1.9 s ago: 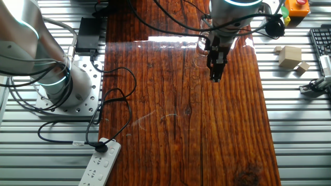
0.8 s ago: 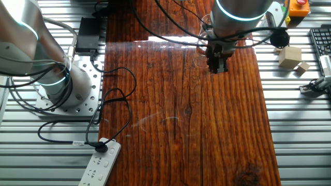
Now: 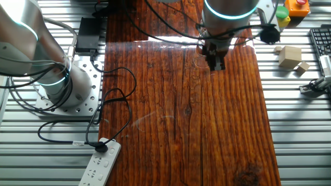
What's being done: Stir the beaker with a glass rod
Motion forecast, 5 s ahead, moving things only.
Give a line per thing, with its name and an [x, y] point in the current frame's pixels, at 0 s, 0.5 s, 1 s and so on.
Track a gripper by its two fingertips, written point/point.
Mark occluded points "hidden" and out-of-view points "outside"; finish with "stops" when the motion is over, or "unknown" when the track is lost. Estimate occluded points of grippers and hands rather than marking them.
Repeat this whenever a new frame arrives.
gripper: [210, 63]/[210, 63] [212, 59]/[212, 59] [212, 59]/[212, 59] [213, 60]/[213, 60] [220, 66]/[222, 72] [219, 66]/[221, 72] [217, 59]/[221, 67] [218, 43]/[222, 54] [220, 31]/[223, 42] [222, 27]/[225, 38] [224, 24]/[227, 34]

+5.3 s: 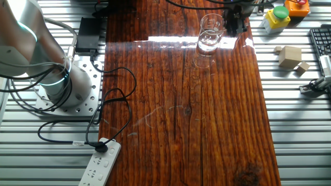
gripper: [224, 24]/[227, 33] [226, 25]/[227, 31] [227, 26]/[228, 31] [229, 24]/[230, 30] [229, 24]/[230, 29] [230, 24]/[231, 30] [230, 24]/[231, 29] [231, 25]/[231, 27] [231, 25]/[231, 26] [232, 23]/[232, 25] [231, 21]/[232, 27]

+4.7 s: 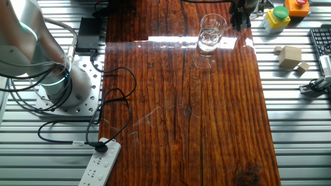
glass stirring rod: [230, 27] [230, 27] [230, 27] [230, 27] [231, 27] [231, 27] [231, 27] [233, 26] [234, 22] [234, 21] [234, 18]
gripper: [232, 23]/[232, 25] [232, 21]/[233, 26] [232, 21]/[233, 26] [234, 20]/[235, 25] [235, 20]/[235, 25] [235, 21]/[235, 23] [237, 20]/[237, 22] [237, 18]/[238, 20] [239, 15]/[239, 17] [240, 12]/[240, 14] [242, 7]/[242, 8]

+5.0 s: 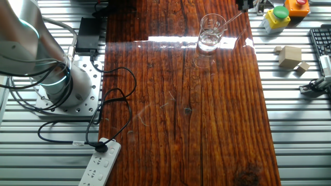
glass stirring rod: [234, 18] [233, 17] [231, 16] [228, 15] [228, 16] [229, 19] [231, 18] [231, 16] [228, 15] [227, 16] [229, 18]
gripper: [242, 6]/[242, 7] [241, 4]/[242, 5] [239, 2]/[239, 4] [237, 1]/[237, 3] [235, 4]/[235, 6] [237, 8]/[238, 10] [241, 5]/[241, 6] [239, 2]/[239, 3] outside/[237, 2] [234, 4]/[234, 5] [237, 7]/[237, 9]

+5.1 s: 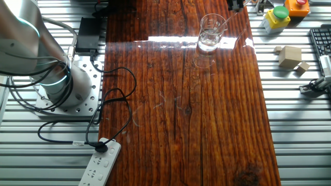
glass stirring rod: [230, 19] [231, 19] [232, 19] [232, 18] [230, 17] [227, 18] [225, 18] [227, 19] [227, 19] [225, 17] [223, 17]
gripper: [237, 7]/[237, 8] [239, 9]/[239, 10] [241, 7]/[242, 9] [241, 5]/[241, 7] [237, 4]/[238, 5] [235, 3]/[235, 5] [232, 4]/[232, 6] [232, 7]/[232, 9] [236, 6]/[236, 8] [232, 2]/[233, 4] [230, 4]/[230, 5]

